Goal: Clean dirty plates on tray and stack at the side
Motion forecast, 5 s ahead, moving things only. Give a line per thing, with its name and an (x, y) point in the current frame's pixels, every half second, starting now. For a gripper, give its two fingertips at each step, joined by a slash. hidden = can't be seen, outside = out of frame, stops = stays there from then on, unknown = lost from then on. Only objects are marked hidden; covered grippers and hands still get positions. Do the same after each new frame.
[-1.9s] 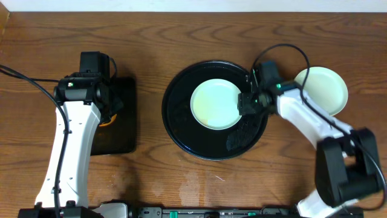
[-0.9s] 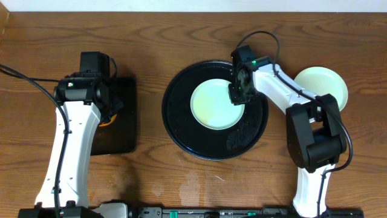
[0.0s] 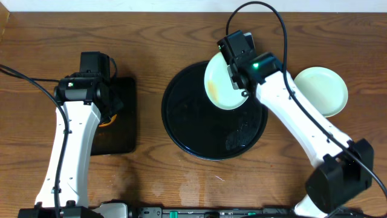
pale green plate: (229, 80) (224, 73) (225, 83) (227, 93) (226, 95) (228, 95) (228, 95) (228, 95) (219, 97) (220, 92) (227, 74)
robot's right gripper: (252, 70)/(252, 70) (242, 56)/(242, 56) (226, 57)/(226, 57) (239, 71)/(254, 66) (237, 89)/(252, 89) (235, 93)/(248, 93) (249, 74)/(269, 72) (240, 95)/(257, 94) (241, 93)/(241, 93) (246, 80)/(246, 80) (244, 59)/(244, 59)

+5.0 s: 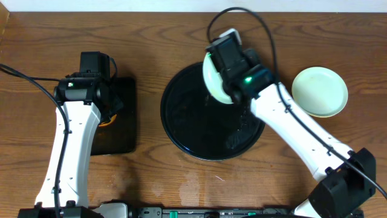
pale green plate: (227, 74) (216, 68) (228, 72) (260, 74) (314, 79) (320, 91) stops
green and orange sponge: (105, 113) (105, 113) (105, 113) (105, 113) (105, 113) (106, 112) (111, 105) (113, 109) stops
robot's left gripper: (102, 113)/(104, 112) (102, 113)/(104, 112) (102, 113)/(104, 112) (103, 114)/(104, 113) (103, 114)/(104, 113) (103, 113)/(104, 112) (108, 104)/(109, 103) (114, 108)/(117, 107) (111, 112)/(122, 100) (104, 104)/(117, 93) (93, 100)/(114, 88)
robot's right gripper: (244, 59)/(244, 59) (230, 55)/(230, 55) (230, 65)/(230, 65) (291, 69)/(291, 69) (350, 83)/(350, 83) (330, 82)/(342, 90) (258, 84)/(273, 87) (232, 86)/(253, 84) (239, 81)/(265, 75) (258, 102)/(289, 95) (267, 108)/(301, 102)

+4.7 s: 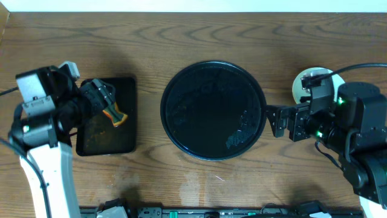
robot's right gripper: (265, 108)/(299, 100) (264, 110)/(297, 104) (266, 125)/(299, 120) (269, 131)/(302, 126) (282, 136)/(316, 134) (283, 144)/(316, 141) (279, 130)/(311, 126) (278, 124)/(310, 121) (285, 124)/(317, 123) stops

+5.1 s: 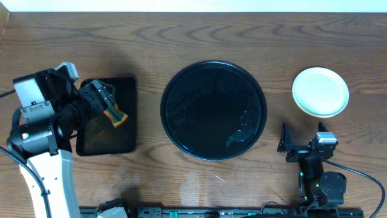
robot's left gripper: (93, 100)/(114, 88) (95, 105)/(116, 93) (122, 128)/(149, 129) (125, 129)/(152, 134) (129, 126)/(157, 135) (116, 122)/(147, 128) (108, 122)/(141, 125) (100, 126)/(131, 122) (103, 125)/(135, 123) stops

